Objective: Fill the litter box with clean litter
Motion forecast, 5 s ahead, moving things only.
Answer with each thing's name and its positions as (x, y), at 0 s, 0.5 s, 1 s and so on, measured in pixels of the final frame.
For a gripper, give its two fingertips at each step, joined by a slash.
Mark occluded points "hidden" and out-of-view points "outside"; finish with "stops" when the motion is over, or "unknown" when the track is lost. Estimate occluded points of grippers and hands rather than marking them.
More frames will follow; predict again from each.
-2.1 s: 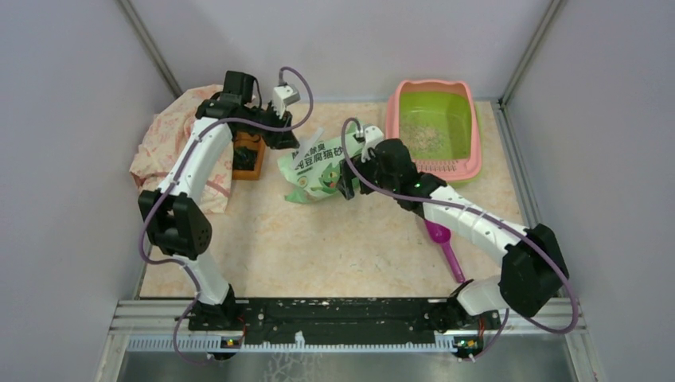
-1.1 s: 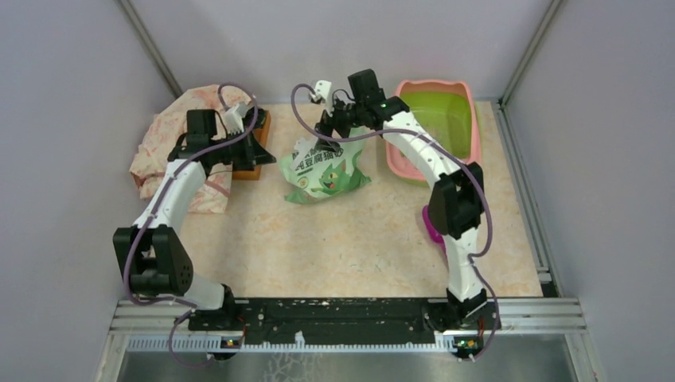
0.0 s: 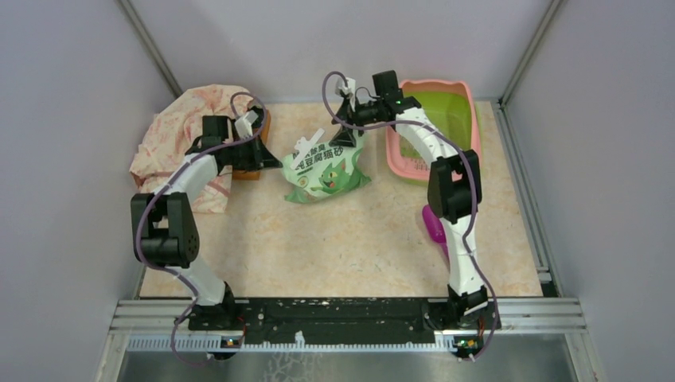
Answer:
robot's left gripper: (283, 165)/(283, 165) (284, 163)/(285, 163) (279, 162)/(288, 161) (272, 154)/(279, 155) (277, 157)/(283, 158) (282, 159)/(288, 160) (287, 164)/(287, 164) (290, 165)/(290, 165) (303, 175)/(303, 175) (298, 167)/(300, 168) (299, 175)/(299, 175)
robot's right gripper: (328, 145)/(330, 124) (329, 145)/(331, 124) (329, 146)/(331, 125) (330, 146)/(331, 125) (330, 146)/(331, 126) (330, 149)/(331, 128) (330, 149)/(331, 129) (328, 128)/(329, 108) (322, 156)/(323, 137) (327, 156)/(328, 138) (333, 153)/(334, 134)

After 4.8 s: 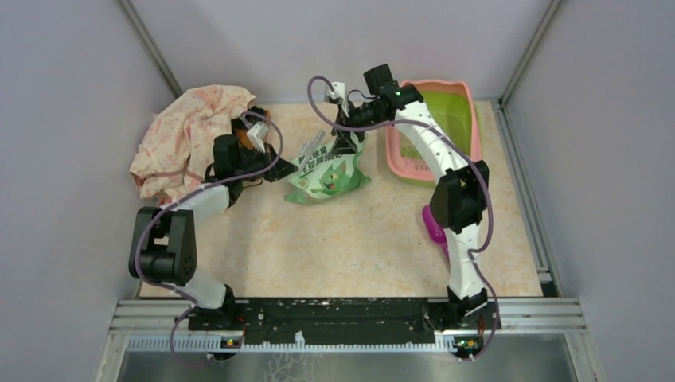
green cat litter bag: (328, 170) (332, 182) (333, 186) stops
robot's left gripper: (299, 168)/(299, 168) (298, 189)/(298, 189) (298, 198)/(298, 198) stops
robot's right gripper: (331, 154)/(332, 135) (333, 161)/(335, 139) (308, 184)/(307, 157) (310, 185)/(309, 165) (309, 190)/(307, 169) (308, 198)/(307, 181) (307, 194)/(305, 180) (306, 191)/(305, 184) stops

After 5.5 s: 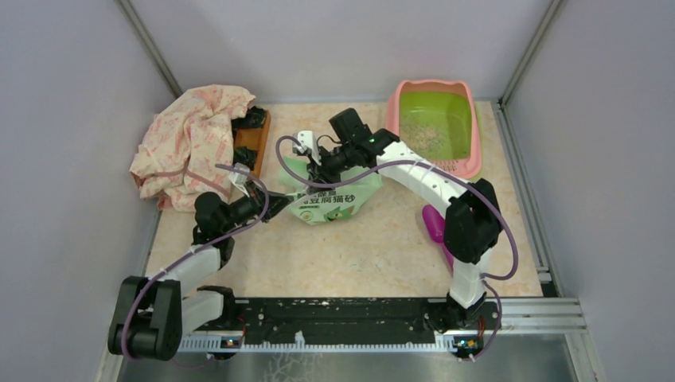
robot's right gripper: (308, 191)/(308, 185) (308, 190)/(308, 184) (307, 190)/(307, 184) (307, 189)/(308, 184) (304, 190)/(305, 185) (301, 186)/(304, 182) (300, 187)/(304, 181) (302, 179)/(307, 167) (307, 184)/(310, 173) (306, 183)/(309, 173) (300, 184)/(302, 176)

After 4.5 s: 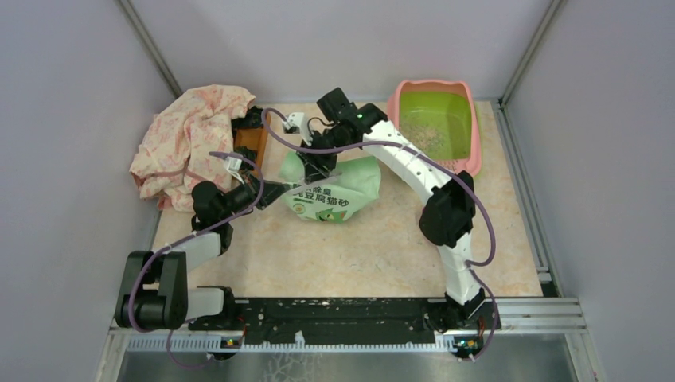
robot's right gripper: (306, 183)/(308, 173) (300, 184)/(302, 176) (301, 184)/(302, 178) (301, 185)/(303, 180) (296, 172)/(298, 162) (298, 187)/(300, 173) (303, 186)/(305, 173) (304, 184)/(305, 178) (304, 186)/(305, 181) stops

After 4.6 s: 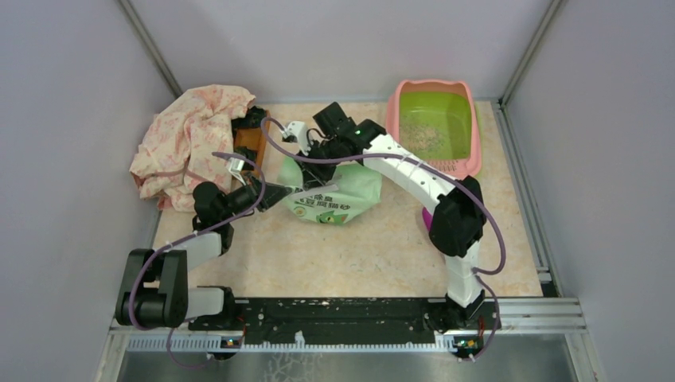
robot's right gripper: (306, 187)/(309, 182) (307, 187)/(309, 182) (306, 185)/(309, 180) (304, 181)/(306, 176) (305, 183)/(308, 178) (304, 182)/(307, 177) (304, 183)/(307, 178) (301, 184)/(304, 179) (305, 191)/(311, 180) (329, 195)/(335, 184) (323, 200)/(329, 190)

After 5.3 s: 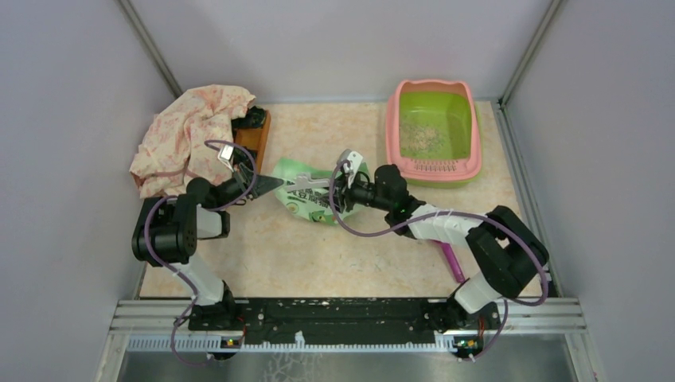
robot's right gripper: (318, 196)/(322, 187) (318, 192)/(319, 191) (326, 192)/(327, 191) (331, 195)/(331, 194) (292, 150)/(307, 122) (297, 173)/(310, 154) (299, 181)/(310, 161) (297, 177)/(304, 163) (297, 185)/(305, 170) stops

